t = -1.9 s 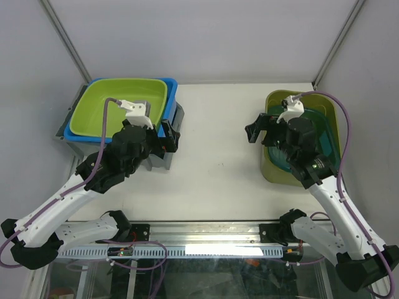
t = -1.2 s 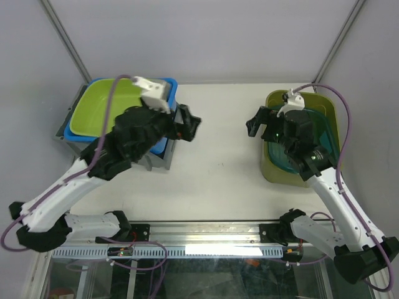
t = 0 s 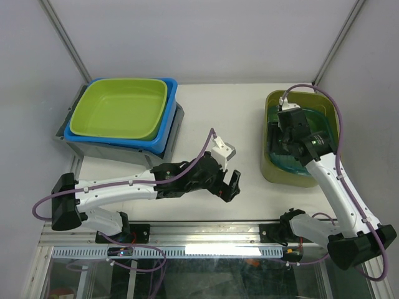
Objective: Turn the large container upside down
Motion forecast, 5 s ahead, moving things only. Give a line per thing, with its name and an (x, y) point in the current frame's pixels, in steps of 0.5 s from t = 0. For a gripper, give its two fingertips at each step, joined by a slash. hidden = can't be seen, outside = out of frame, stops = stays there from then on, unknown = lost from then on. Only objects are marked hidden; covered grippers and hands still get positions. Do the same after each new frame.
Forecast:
translucent teal tub: (303, 141) (303, 141) (303, 141) (303, 141) (303, 141) (303, 141) (302, 140) (297, 135) (296, 112) (296, 78) (303, 58)
large olive slotted container: (300, 138) (300, 138) (300, 138) (300, 138) (300, 138) (300, 138) (300, 138) (294, 136) (283, 137) (281, 137) (284, 135)
robot's left gripper: (220, 177)/(239, 190) (221, 177)/(240, 191) (220, 179)/(239, 192) (219, 180)/(238, 193) (219, 180)/(238, 193) (220, 180)/(238, 193) (219, 181)/(238, 193) (218, 181)/(237, 194) (218, 181)/(237, 193) (226, 158)/(246, 164) (260, 150)/(278, 154)
robot's right gripper: (269, 147)/(283, 147) (269, 153)/(278, 153) (269, 151)/(273, 151) (274, 140)/(274, 140) (281, 142)/(298, 147) (311, 150)/(329, 168) (303, 158)/(314, 175) (304, 169)/(306, 172) (316, 161)/(317, 162) (330, 130)/(330, 131) (338, 112)/(338, 113)

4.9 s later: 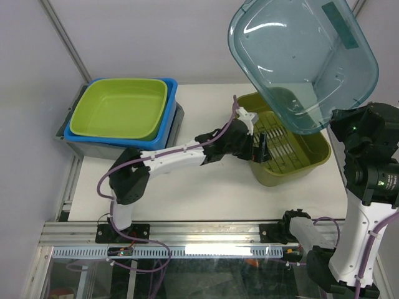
translucent teal tub: (303, 57) (302, 59) (280, 81) (235, 114) (220, 140) (221, 154) (221, 154) (221, 153) (228, 147) (223, 143) (218, 144)
large olive slotted container: (281, 137) (296, 125) (302, 121) stops
robot's left gripper: (252, 153)/(270, 157) (269, 134)/(285, 136) (236, 166)/(252, 177) (191, 154)/(207, 161) (183, 151)/(201, 156) (186, 144)/(206, 148) (158, 127)/(180, 120) (164, 132)/(186, 128) (164, 131)/(186, 128) (162, 125)/(183, 122) (163, 125)/(184, 123)
robot's right gripper: (338, 112)/(338, 113) (335, 114)/(336, 115) (311, 129)/(312, 130) (262, 149)/(263, 150) (264, 173)/(266, 174) (241, 155)/(260, 160) (205, 184)/(220, 173) (213, 187)/(219, 183) (213, 161)/(215, 161) (210, 140)/(210, 141) (241, 135)/(242, 144)

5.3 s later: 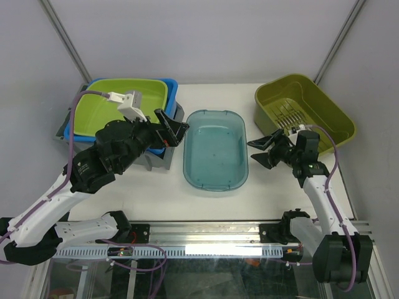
translucent teal tub: (215, 150) (216, 151) (215, 151) (216, 150) (218, 140) (206, 133) (210, 138) (218, 141) (223, 148) (222, 157) (221, 152)
robot's left gripper: (166, 126)/(187, 124) (177, 128)/(199, 127) (156, 122)/(180, 119) (148, 125)/(171, 121) (148, 126)/(171, 122) (153, 126)/(177, 123) (157, 127)/(181, 125) (160, 127)/(183, 125) (173, 133)/(197, 134) (210, 166)/(231, 179) (225, 199)/(242, 214)
robot's right gripper: (248, 143)/(251, 155) (227, 150)/(241, 154) (182, 171)/(200, 169) (183, 170)/(187, 169) (200, 148)/(201, 148) (209, 137)/(209, 138) (223, 140)/(222, 141) (236, 146)/(238, 158) (250, 151)/(266, 163) (275, 146)/(297, 156) (281, 131)/(307, 135)

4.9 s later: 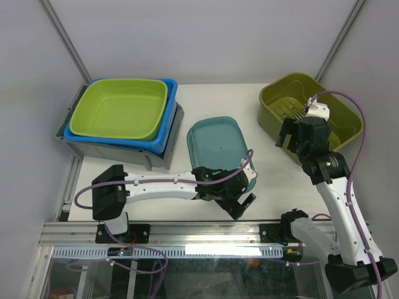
translucent teal tub: (222, 157) (219, 139) (219, 119) (219, 118) (219, 118) (219, 118) (216, 118) (211, 117) stops
large olive slotted container: (309, 119) (309, 119) (309, 120) (317, 142) (307, 138) (276, 121) (260, 127) (254, 131) (259, 133) (261, 133) (265, 133)
robot's left gripper: (224, 198)/(240, 214) (220, 175)/(238, 185) (209, 142)/(228, 147) (222, 151)/(240, 161) (216, 152)/(234, 162) (210, 148)/(229, 158) (207, 145)/(226, 155) (209, 149)/(228, 157) (218, 148)/(233, 157) (236, 157)/(238, 159) (248, 153)/(248, 153)
robot's right gripper: (283, 136)/(309, 141) (279, 128)/(303, 130) (278, 134)/(298, 136) (281, 139)/(281, 139) (274, 136)/(275, 137) (262, 116)/(263, 117) (267, 116)/(268, 117) (272, 119)/(271, 120) (278, 124)/(278, 124) (281, 125)/(280, 126) (289, 116)/(287, 127)

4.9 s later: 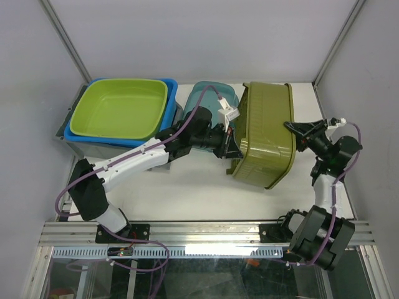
large olive slotted container: (264, 134) (272, 130) (270, 132) (270, 141) (278, 144) (278, 143) (278, 143) (282, 129) (285, 121) (286, 119) (287, 117)
robot's left gripper: (243, 155)/(243, 155) (259, 152)/(260, 152) (276, 148)/(276, 148) (280, 150)/(286, 155) (278, 141)/(291, 152) (229, 121)/(246, 131) (206, 121)/(225, 131) (204, 127)/(224, 135) (201, 131)/(220, 140) (195, 135)/(215, 142) (188, 138)/(209, 143)
robot's right gripper: (285, 122)/(282, 128) (300, 121)/(306, 134) (310, 141)/(319, 157) (323, 139)/(333, 157) (317, 129)/(330, 145) (278, 138)/(293, 148) (258, 165)/(273, 172) (266, 154)/(283, 165) (269, 138)/(286, 148) (240, 140)/(255, 144) (242, 137)/(261, 143)

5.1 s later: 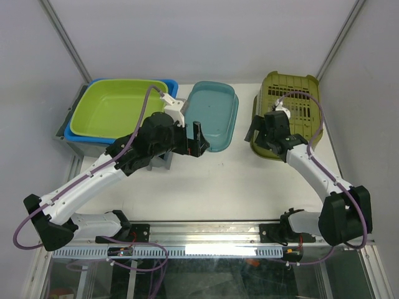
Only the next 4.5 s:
translucent teal tub: (209, 116) (209, 116) (209, 116) (209, 116) (209, 116) (210, 116) (212, 116) (217, 114) (224, 113) (224, 113)
robot's left gripper: (187, 139)/(208, 144) (183, 128)/(206, 133) (175, 125)/(200, 127) (174, 125)/(199, 127) (165, 122)/(189, 122) (164, 124)/(188, 124) (166, 126)/(190, 125) (167, 128)/(191, 128) (167, 128)/(191, 128) (153, 98)/(179, 94)
robot's right gripper: (248, 136)/(267, 143) (246, 126)/(265, 132) (211, 135)/(229, 138) (203, 128)/(220, 131) (179, 114)/(189, 117) (175, 115)/(179, 117) (176, 116)/(181, 118) (189, 116)/(195, 118) (192, 121)/(202, 123) (213, 113)/(229, 116)

